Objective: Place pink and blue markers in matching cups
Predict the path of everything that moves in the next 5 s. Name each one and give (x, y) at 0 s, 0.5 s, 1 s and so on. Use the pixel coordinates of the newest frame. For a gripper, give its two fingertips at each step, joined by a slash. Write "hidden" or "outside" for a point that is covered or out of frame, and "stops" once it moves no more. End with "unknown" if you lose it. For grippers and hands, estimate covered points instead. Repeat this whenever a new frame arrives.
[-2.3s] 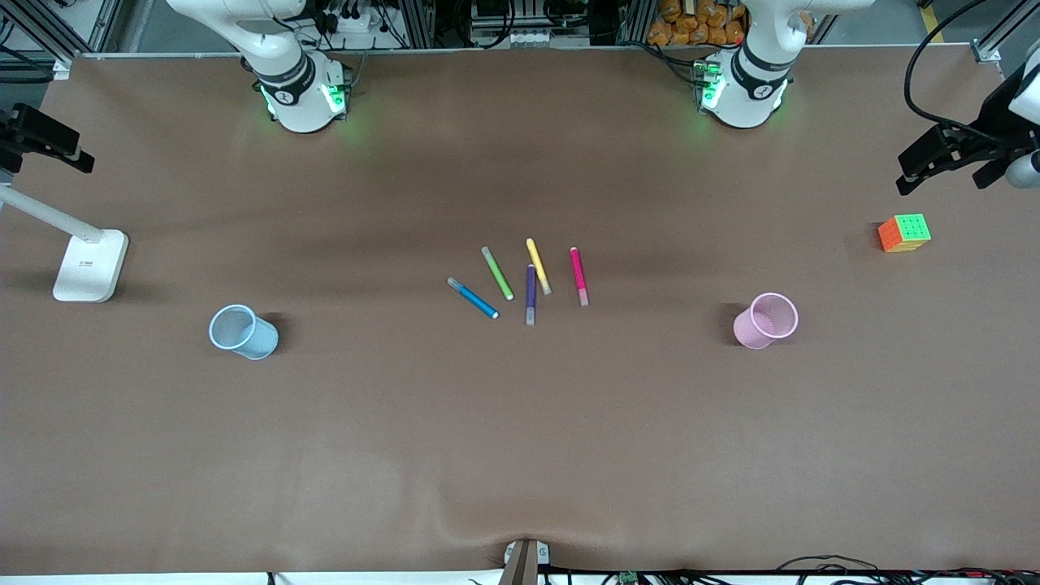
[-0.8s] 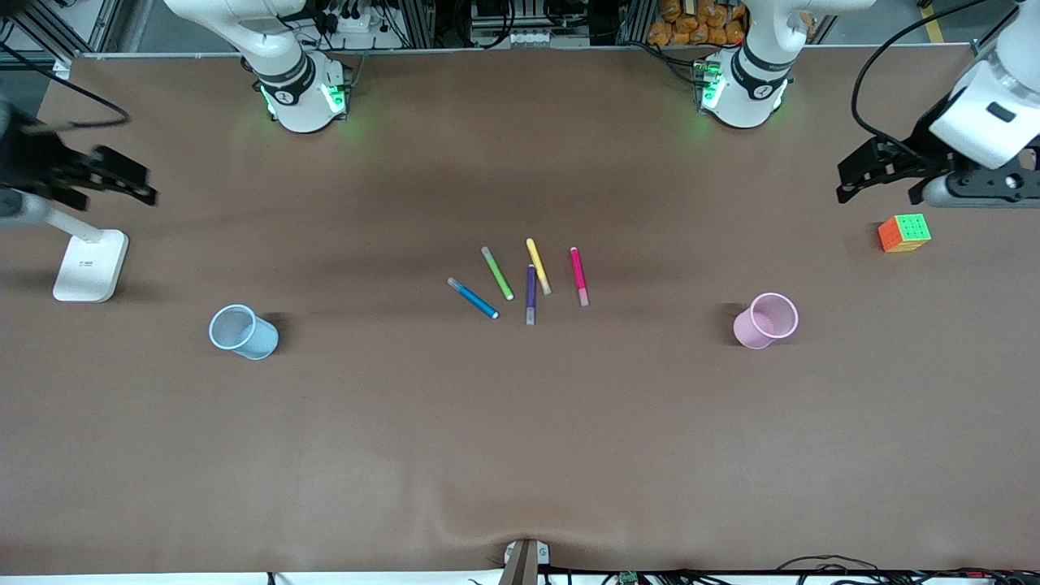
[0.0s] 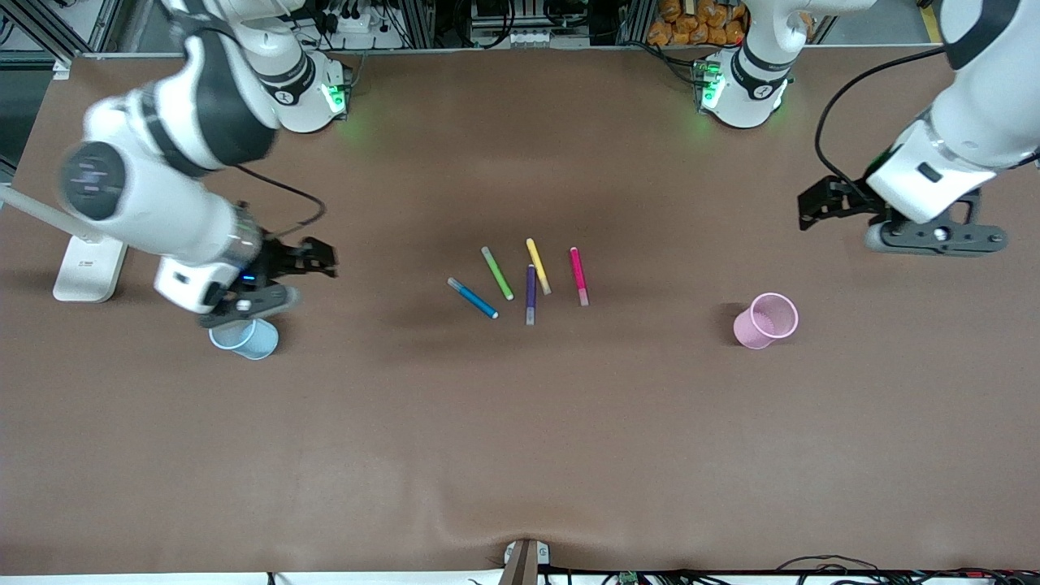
robot's left gripper: (806, 227)/(871, 228) (768, 208)/(832, 209) (772, 228)/(832, 226) (729, 239)/(785, 240) (683, 244)/(734, 242) (653, 261)/(701, 256) (633, 266)/(681, 259) (617, 272)/(663, 262) (579, 271)/(624, 258) (560, 275)/(604, 262) (564, 276)/(604, 271)
robot's right gripper: (279, 288)/(329, 271) (368, 301)/(411, 276) (391, 322)/(428, 296) (430, 311)/(463, 285) (440, 312)/(472, 287) (449, 317)/(481, 292) (457, 315)/(475, 301) (461, 312)/(469, 306) (427, 306)/(436, 299) (356, 301)/(365, 294) (284, 308)/(293, 299)

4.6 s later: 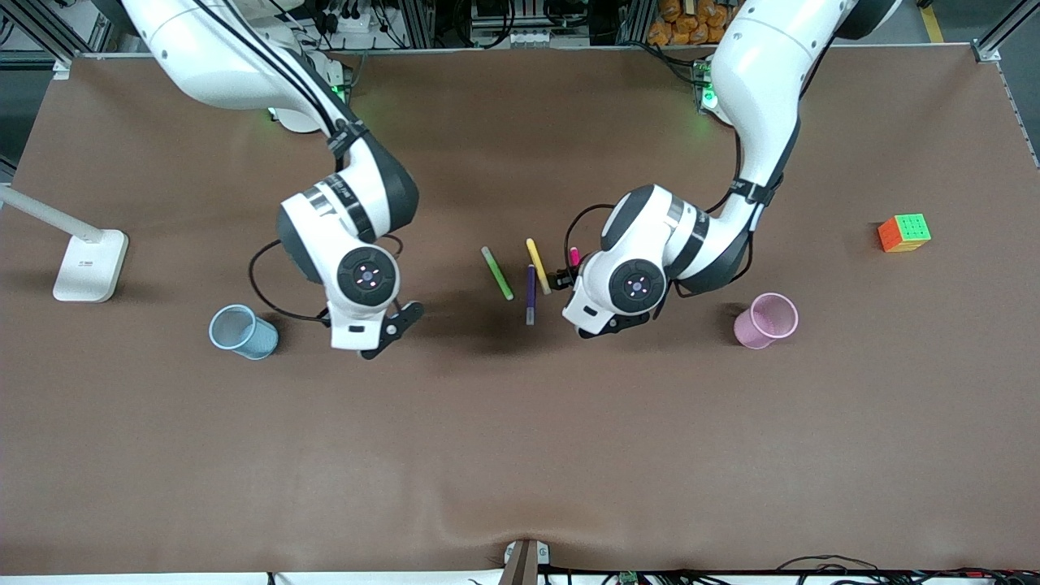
pink marker: (579, 276) (579, 276) (579, 276) (579, 276) (579, 276) (586, 278) (617, 288) (648, 298) (714, 306) (775, 313) (788, 315)
robot's left gripper: (560, 275)/(603, 263) (564, 277)/(603, 271) (558, 280)/(595, 274) (564, 283)/(596, 277) (564, 282)/(590, 277) (574, 280)/(581, 278) (574, 289)/(581, 286) (645, 306)/(653, 303) (713, 317)/(722, 314) (778, 316)/(788, 314) (788, 313)/(798, 312)
robot's right gripper: (345, 302)/(354, 294) (272, 308)/(281, 300) (212, 306)/(221, 298) (217, 308)/(226, 300) (217, 316)/(226, 308) (221, 319)/(229, 311) (220, 322)/(233, 309) (204, 340)/(228, 318) (179, 344)/(222, 312) (132, 310)/(190, 284) (71, 263)/(137, 246)

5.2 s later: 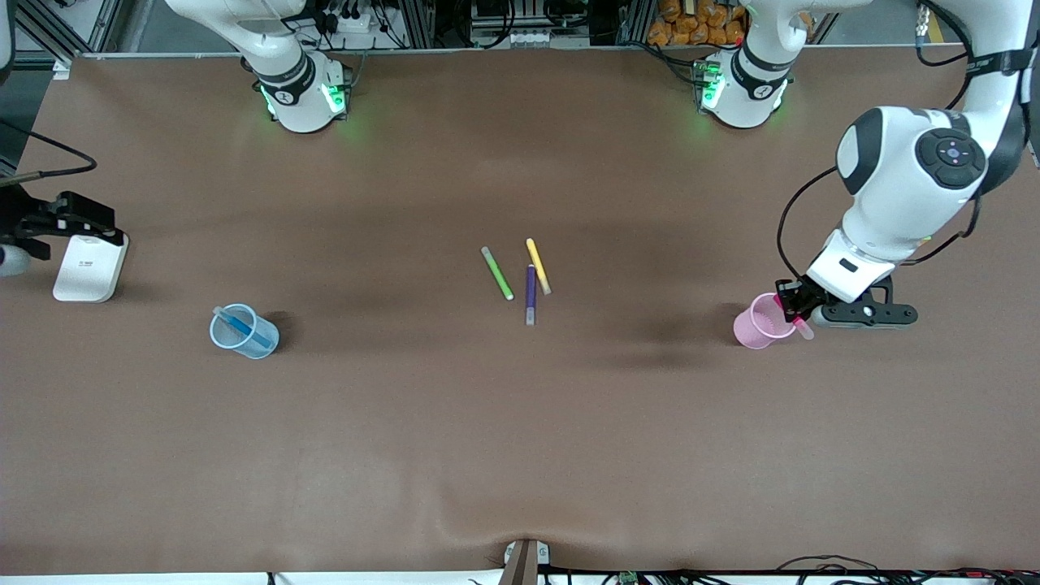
pink marker: (793, 317) (791, 318) (780, 318) (769, 318) stops
robot's left gripper: (790, 317)/(800, 317) (789, 321)/(798, 321) (788, 321)/(797, 321) (774, 323)/(802, 324) (793, 325)/(847, 328) (821, 316)/(879, 318) (847, 276)/(910, 275) (851, 219)/(921, 219) (903, 204)/(977, 200) (907, 185)/(976, 180) (887, 157)/(956, 155)
robot's right gripper: (54, 253)/(121, 240) (13, 230)/(84, 227) (1, 218)/(73, 215) (10, 215)/(81, 212) stops

